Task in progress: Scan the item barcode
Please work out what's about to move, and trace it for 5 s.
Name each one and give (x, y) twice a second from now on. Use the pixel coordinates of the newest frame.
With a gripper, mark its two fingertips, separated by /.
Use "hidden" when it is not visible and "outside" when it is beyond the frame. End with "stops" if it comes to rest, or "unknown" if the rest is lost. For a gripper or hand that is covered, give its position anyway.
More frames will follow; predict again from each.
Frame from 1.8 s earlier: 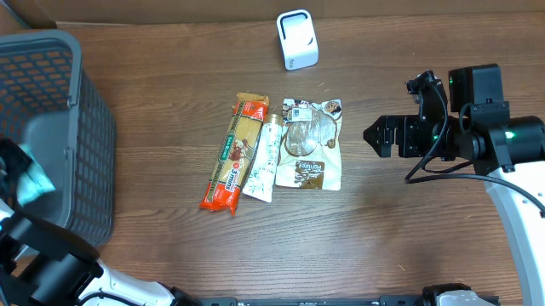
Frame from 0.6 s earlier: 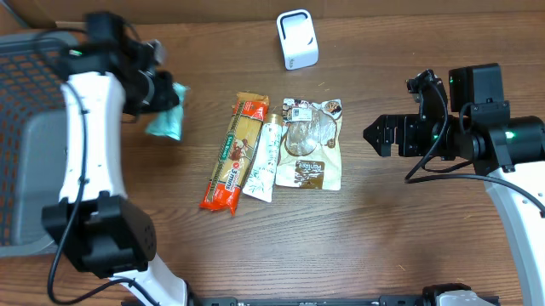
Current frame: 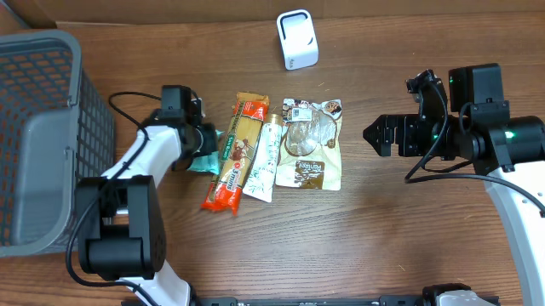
small teal packet: (206, 152) (221, 156) stops
orange spaghetti pack: (237, 153) (256, 154) (262, 155) stops
white tube with gold cap: (265, 159) (283, 162) stops
beige pouch with brown label: (310, 144) (328, 143) (334, 143) (334, 143) (334, 143) (333, 143) (334, 144) (337, 147) (344, 132) (352, 114) (359, 95)
robot's left gripper: (208, 146)/(208, 146) (219, 150)/(253, 144) (188, 112)/(229, 104) (180, 109)/(224, 104) stops
robot's right gripper: (367, 141)/(408, 136) (367, 141)/(408, 136) (365, 142)/(406, 136) (360, 132)/(389, 130) (364, 130)/(385, 131) (351, 125)/(369, 126) (310, 136)/(321, 137) (321, 143)/(327, 145) (349, 135)/(351, 136) (348, 106)/(350, 105) (347, 94)/(350, 94)

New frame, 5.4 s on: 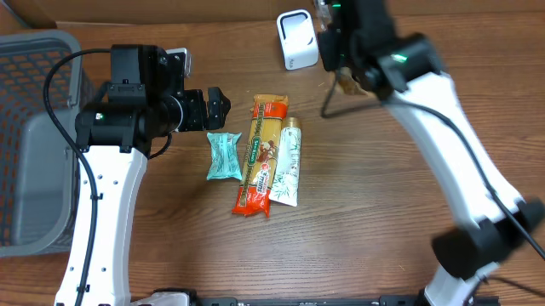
beige pouch with brown label: (349, 49) (330, 31) (322, 25) (324, 27) (329, 30) (396, 44) (417, 99) (433, 156) (439, 158) stops
robot's right gripper: (339, 38)/(343, 36) (337, 18)/(338, 16) (323, 20)/(323, 18) (324, 21)/(324, 20) (328, 24)/(328, 23) (386, 28)/(388, 27) (425, 99)/(427, 100) (440, 144)/(449, 161) (453, 124)/(486, 154) (350, 123)/(384, 133) (296, 148)/(318, 152)

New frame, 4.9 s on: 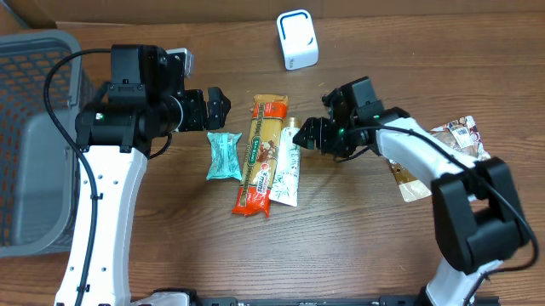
white tube with gold cap: (287, 162) (287, 162) (314, 169) (338, 176) (349, 178) (350, 176) (350, 176) (350, 176) (344, 175) (317, 172) (298, 171)
robot's right gripper: (296, 144)/(320, 148) (294, 155)/(303, 157) (300, 163)/(300, 163) (356, 165)/(357, 165) (322, 178)/(356, 168) (332, 161)/(368, 154) (324, 173)/(357, 156) (334, 178)/(364, 161) (338, 173)/(357, 162) (343, 167)/(344, 166) (285, 161)/(286, 160)

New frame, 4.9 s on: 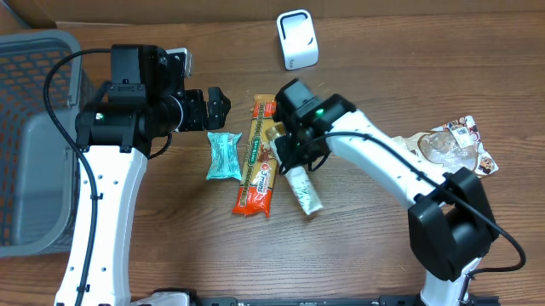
white tube with gold cap: (295, 170) (311, 174) (318, 173) (332, 174) (333, 174) (331, 176) (328, 179) (322, 182) (321, 179) (324, 160) (327, 133)
robot's right gripper: (291, 163)/(292, 163) (306, 168)/(311, 167) (322, 168)/(340, 166) (340, 165)/(364, 158) (330, 161)/(361, 157) (324, 175)/(342, 176) (326, 181)/(328, 181) (317, 189)/(335, 192) (320, 195)/(322, 195) (331, 170)/(332, 170) (327, 160)/(327, 159)

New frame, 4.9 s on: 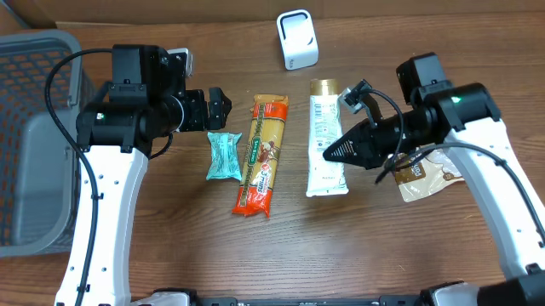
white tube with gold cap: (326, 139) (331, 110) (325, 53) (312, 25) (324, 39) (330, 32) (335, 24) (377, 70) (408, 132) (401, 153) (392, 150)
robot's right gripper: (328, 159)/(328, 159) (330, 136)/(331, 136) (333, 64)/(334, 63) (325, 34)/(325, 34) (337, 44)/(337, 43) (339, 44)/(339, 44) (345, 32)/(345, 32) (379, 97)/(380, 97) (402, 148)/(402, 148) (411, 176)/(431, 190) (381, 118)/(408, 128)

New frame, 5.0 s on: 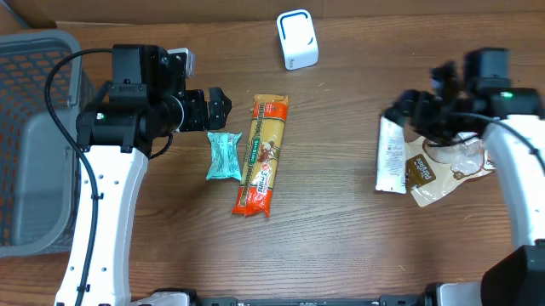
orange spaghetti pack: (262, 155) (262, 155) (262, 155) (264, 159) (328, 170) (307, 183) (289, 192) (289, 192) (289, 192) (296, 184) (305, 174)
robot's right gripper: (381, 118)/(408, 128) (287, 129)/(312, 132) (262, 151)/(282, 154) (276, 159)/(277, 159) (333, 169)/(333, 169) (293, 189)/(309, 182) (263, 199)/(290, 189) (298, 163)/(328, 158) (293, 198)/(316, 194) (289, 197)/(294, 197) (314, 188)/(318, 188)

